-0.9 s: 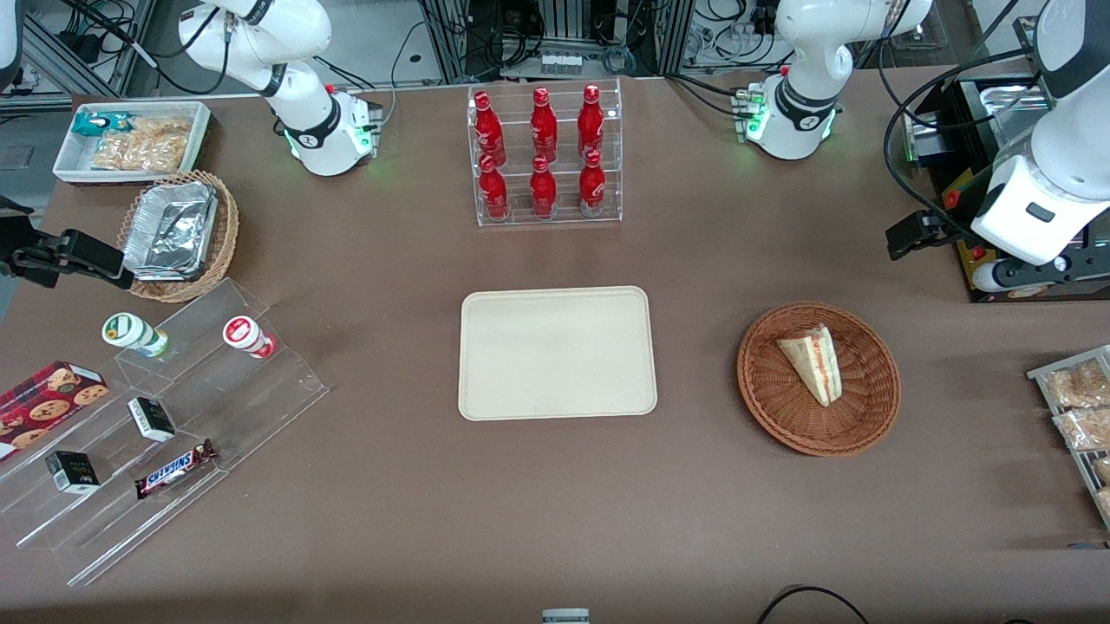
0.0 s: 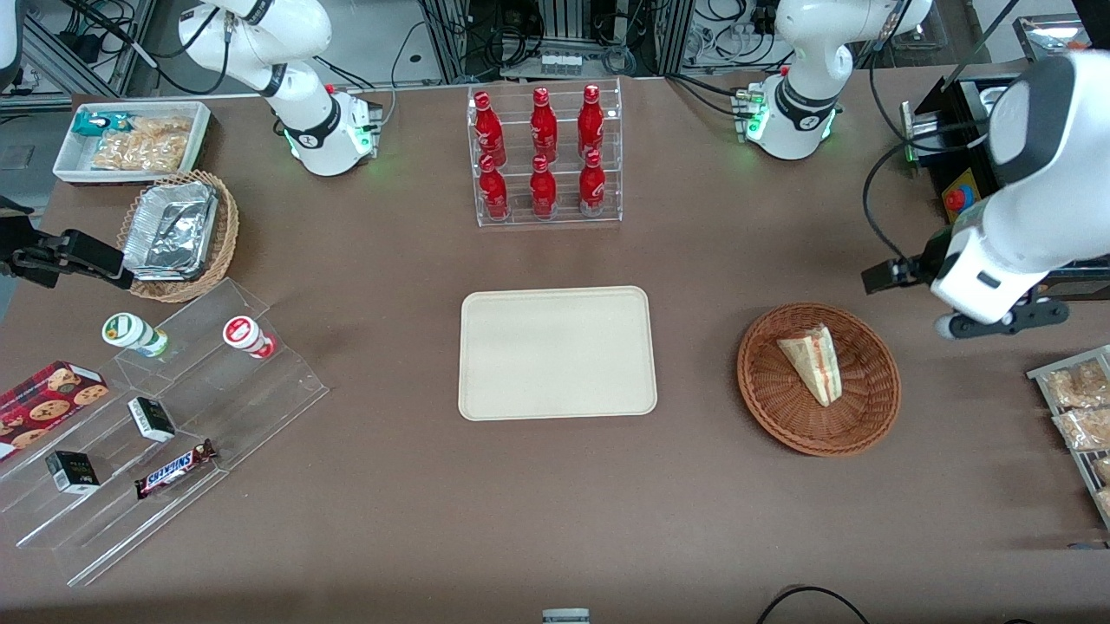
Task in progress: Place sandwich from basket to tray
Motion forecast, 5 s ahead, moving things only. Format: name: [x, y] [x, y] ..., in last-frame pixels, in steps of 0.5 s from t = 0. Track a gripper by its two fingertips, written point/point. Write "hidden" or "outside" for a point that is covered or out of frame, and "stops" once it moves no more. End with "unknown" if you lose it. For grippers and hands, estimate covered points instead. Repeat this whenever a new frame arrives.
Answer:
wrapped triangular sandwich: [812, 364] [812, 364] [812, 364] [812, 364] [814, 367] [820, 375] [803, 377] [700, 359] [597, 338] [577, 338] [565, 340]
gripper: [871, 286]/[933, 275] [832, 329]/[882, 314] [810, 353]/[849, 329] [793, 361]/[830, 336] [797, 356]/[815, 344] [811, 367]/[818, 362] [801, 358]/[809, 355] [692, 330]/[700, 328] [590, 311]/[598, 310] [564, 309]/[571, 308] [554, 321]/[563, 319]

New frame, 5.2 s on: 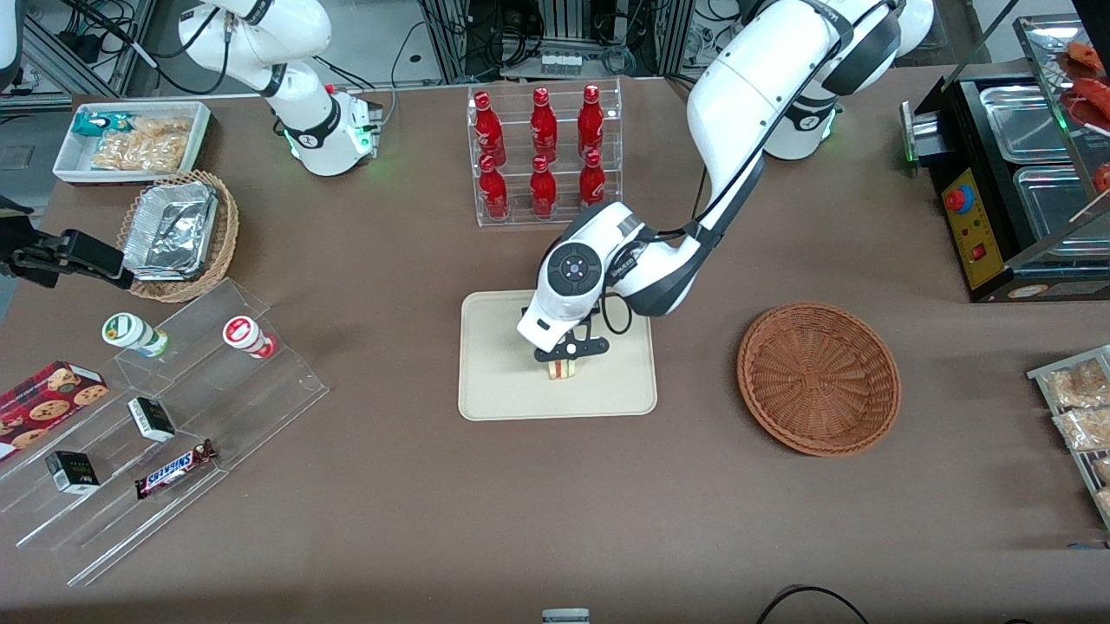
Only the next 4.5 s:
gripper: [548, 323]/[567, 320] [534, 333]/[580, 326] [564, 365]/[612, 353] [669, 393]/[720, 376] [805, 347]/[865, 329] [866, 290]/[930, 269] [882, 273]/[946, 252] [898, 242]/[965, 222] [893, 250]/[959, 231] [893, 251]/[959, 232]

